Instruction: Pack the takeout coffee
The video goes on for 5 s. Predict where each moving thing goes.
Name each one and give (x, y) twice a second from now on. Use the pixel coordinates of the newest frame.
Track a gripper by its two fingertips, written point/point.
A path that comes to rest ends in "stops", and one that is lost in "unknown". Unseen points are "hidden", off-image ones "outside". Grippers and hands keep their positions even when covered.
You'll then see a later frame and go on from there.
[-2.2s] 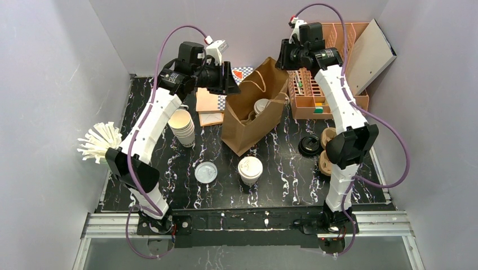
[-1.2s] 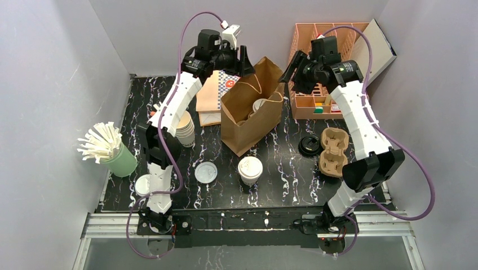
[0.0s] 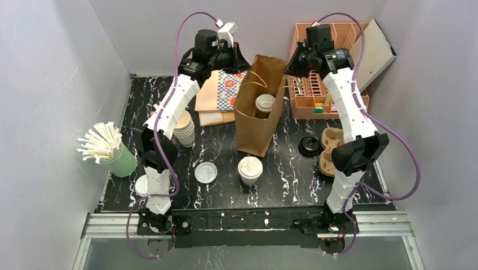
brown paper bag: (260, 105) (268, 104) (273, 104) (272, 105) (272, 107) (271, 102) (267, 102) (256, 111) stops
dark coffee cup with white lid: (264, 106) (269, 106) (270, 105) (270, 105) (269, 107) (262, 98) (256, 99) (243, 108) stops
robot's left gripper: (251, 67)/(252, 67) (256, 73)/(259, 73) (246, 66)/(258, 63) (253, 68)/(257, 67) (260, 75)/(260, 75) (255, 78)/(255, 78) (248, 83)/(249, 83) (236, 89)/(242, 88) (218, 84)/(234, 84) (206, 81)/(228, 77) (209, 93)/(230, 86)
robot's right gripper: (285, 71)/(285, 71) (288, 69)/(288, 69) (288, 67)/(288, 67) (288, 67)/(288, 67) (290, 67)/(290, 67) (290, 62)/(290, 62) (281, 60)/(281, 60) (265, 62)/(272, 62) (275, 63)/(294, 63) (304, 84)/(326, 89) (305, 125)/(323, 131)

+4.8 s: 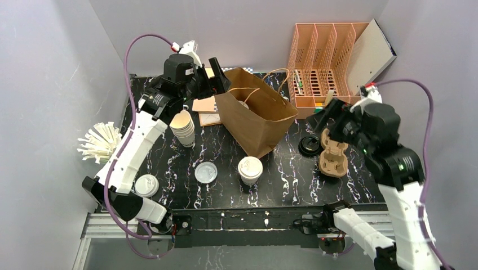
robot's left gripper: (209, 88)/(230, 82) (205, 91)/(226, 84) (203, 93)/(225, 86) (200, 93)/(223, 88) stops
robot's right gripper: (307, 117)/(327, 124) (294, 131)/(312, 138) (284, 141)/(302, 146) (244, 171)/(263, 162) (240, 171)/(259, 161) (239, 171)/(258, 160) (239, 169)/(258, 157) (242, 169)/(261, 158) (242, 173)/(260, 162) stops

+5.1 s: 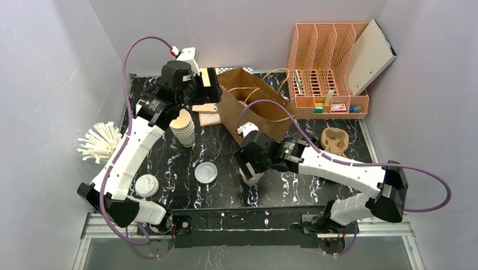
white lidded coffee cup: (251, 171) (251, 171) (252, 172) (251, 172) (251, 171) (251, 170) (248, 165) (239, 149) (235, 119) (246, 107) (262, 101)
robot's left gripper: (197, 93)/(222, 91) (197, 93)/(221, 91) (197, 92)/(222, 90) (197, 92)/(221, 90) (197, 92)/(221, 90) (197, 92)/(221, 90) (197, 92)/(221, 90) (195, 82)/(220, 80) (200, 62)/(221, 59) (216, 65)/(232, 64) (220, 68)/(232, 68)
robot's right gripper: (245, 171)/(262, 159) (246, 168)/(263, 155) (244, 171)/(258, 156) (243, 174)/(256, 159) (246, 173)/(258, 158) (245, 176)/(257, 159) (245, 171)/(255, 157) (239, 154)/(251, 138) (235, 127)/(249, 109) (249, 97)/(268, 81) (261, 103)/(281, 89)

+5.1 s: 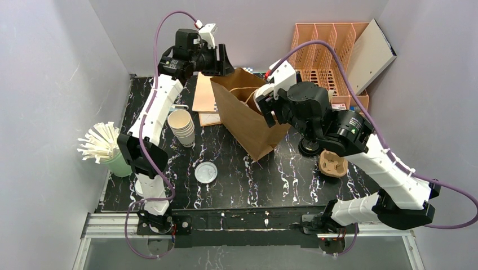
brown paper bag: (252, 113) (256, 115) (260, 117) (263, 118) (265, 118) (265, 117) (265, 115) (266, 113) (268, 112) stops
white lidded coffee cup: (267, 99) (269, 110) (271, 121) (277, 120) (281, 119) (277, 127) (273, 132) hidden hidden hidden hidden
dark coffee cup with white lid: hidden hidden (249, 113) (250, 113) (251, 112) (253, 112) (253, 110) (255, 106) (258, 102) (260, 98) (260, 98)
robot's left gripper: (223, 70)/(234, 71) (241, 75)/(241, 75) (246, 75)/(247, 75) (249, 77)/(249, 77) (249, 77)/(249, 78) (251, 72)/(251, 72) (254, 69)/(254, 70) (256, 68)/(257, 69) (259, 66)/(260, 66) (261, 69)/(261, 69) (263, 68)/(264, 68)
robot's right gripper: (263, 106)/(284, 93) (267, 116)/(287, 105) (265, 127)/(283, 117) (271, 119)/(291, 112) (280, 117)/(300, 112) (271, 133)/(289, 125) (264, 140)/(281, 130) (262, 143)/(278, 133) (263, 143)/(279, 133) (269, 139)/(285, 131) (267, 138)/(283, 129)

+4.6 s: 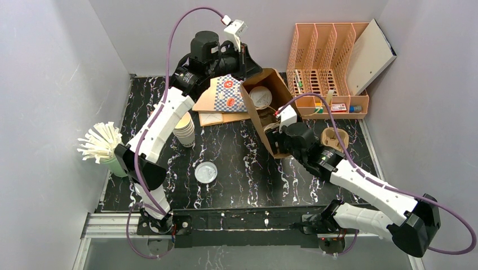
robot's left gripper: (262, 69)/(262, 69) (263, 68)/(264, 68) (261, 72)/(261, 73) (244, 60)/(258, 65) (219, 72)/(244, 67) (219, 92)/(243, 87) (229, 101)/(250, 96) (236, 102)/(239, 101) (243, 102)/(244, 102) (248, 100)/(249, 100) (251, 101)/(252, 101)
robot's right gripper: (269, 139)/(286, 131) (268, 137)/(284, 129) (272, 137)/(289, 130) (266, 135)/(281, 127) (265, 134)/(281, 126) (265, 134)/(281, 126) (265, 134)/(280, 126) (266, 134)/(281, 126) (270, 136)/(286, 128) (273, 130)/(290, 125) (274, 128)/(291, 123)

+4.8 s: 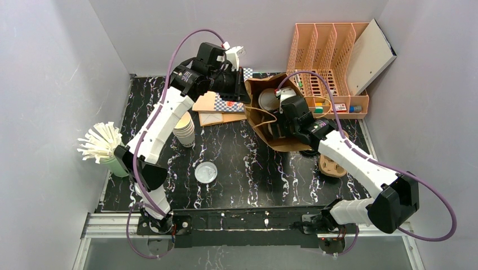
dark coffee cup with white lid: (269, 100) (270, 101) (271, 101) (271, 103) (271, 105) (271, 107) (269, 104) (267, 105) (265, 106) (262, 107) (260, 106)
robot's right gripper: (274, 128)/(291, 123) (273, 129)/(289, 124) (273, 135)/(289, 127) (273, 135)/(288, 127) (272, 137)/(287, 130) (275, 134)/(291, 127) (276, 130)/(292, 122) (276, 134)/(291, 126) (273, 138)/(287, 130) stops

